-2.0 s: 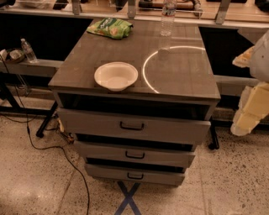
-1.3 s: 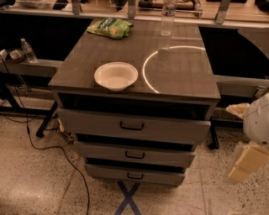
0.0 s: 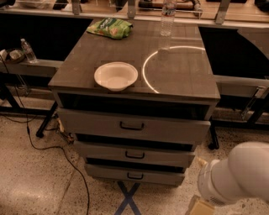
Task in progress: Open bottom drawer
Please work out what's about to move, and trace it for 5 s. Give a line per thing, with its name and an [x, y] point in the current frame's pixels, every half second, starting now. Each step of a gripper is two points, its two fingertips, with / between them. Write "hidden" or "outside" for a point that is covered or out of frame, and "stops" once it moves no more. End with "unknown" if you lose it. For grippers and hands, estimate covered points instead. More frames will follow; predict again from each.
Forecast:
robot gripper with yellow fingers: [199, 160]/[190, 213] [193, 163]/[181, 213] [187, 165]/[173, 213] [184, 167]/[167, 213] [190, 168]/[172, 211] [193, 169]/[175, 207] [186, 171]/[170, 207] [181, 172]/[165, 205] [177, 174]/[161, 203] [176, 172]/[158, 200] [174, 171]/[156, 198]

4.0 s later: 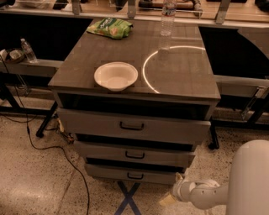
robot gripper with yellow fingers: [177, 174]/[161, 203] [176, 172]/[158, 200] [174, 171]/[156, 198] [172, 170]/[154, 195] [170, 169]/[154, 189] [170, 170]/[161, 183] [169, 172]/[163, 181] [169, 173]/[163, 182] [169, 176]/[163, 184] [169, 175]/[161, 188] [169, 175]/[158, 193]

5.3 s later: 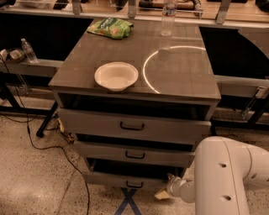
robot gripper with yellow fingers: [169, 175]/[156, 196] [169, 177]/[160, 193] [169, 180]/[164, 190] [169, 185]/[165, 193] [171, 186]/[167, 194] [173, 186]/[168, 194] [177, 178]/[170, 197] [183, 173]/[171, 193] [179, 173]/[169, 186] [169, 175]/[165, 180] [164, 176]/[163, 178]

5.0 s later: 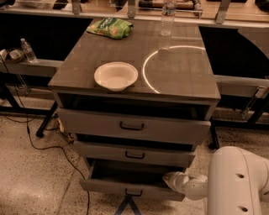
gray drawer with black handle: [134, 179] [134, 179] [133, 183] [133, 186] [132, 189] stops
robot gripper with yellow fingers: [164, 176]/[163, 178] [165, 180]/[164, 182] [166, 187]/[165, 189] [168, 194]/[167, 196] [169, 200]/[168, 202] [169, 199]/[168, 202] [169, 199]/[168, 202] [169, 199]/[168, 202] [169, 199]/[168, 202] [170, 196]/[167, 202] [170, 194]/[166, 203]

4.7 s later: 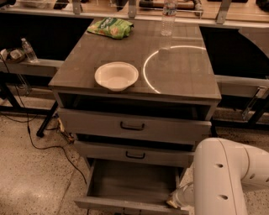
robot gripper with yellow fingers: [170, 195]/[167, 202] [170, 193]/[166, 203] [171, 191]/[165, 205] [172, 195]/[167, 205] [174, 198]/[170, 205] [175, 201]/[171, 206] [174, 202]/[171, 206] [174, 202]/[171, 206] [174, 202]/[171, 206] [174, 200]/[170, 207] [176, 196]/[166, 211]

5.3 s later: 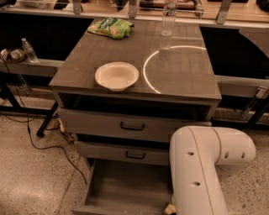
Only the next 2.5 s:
robot gripper with yellow fingers: [176, 193]/[166, 212] [175, 193]/[164, 213] [172, 195]/[163, 212] [167, 198]/[162, 209] [163, 202]/[161, 206] [169, 199]/[167, 203]

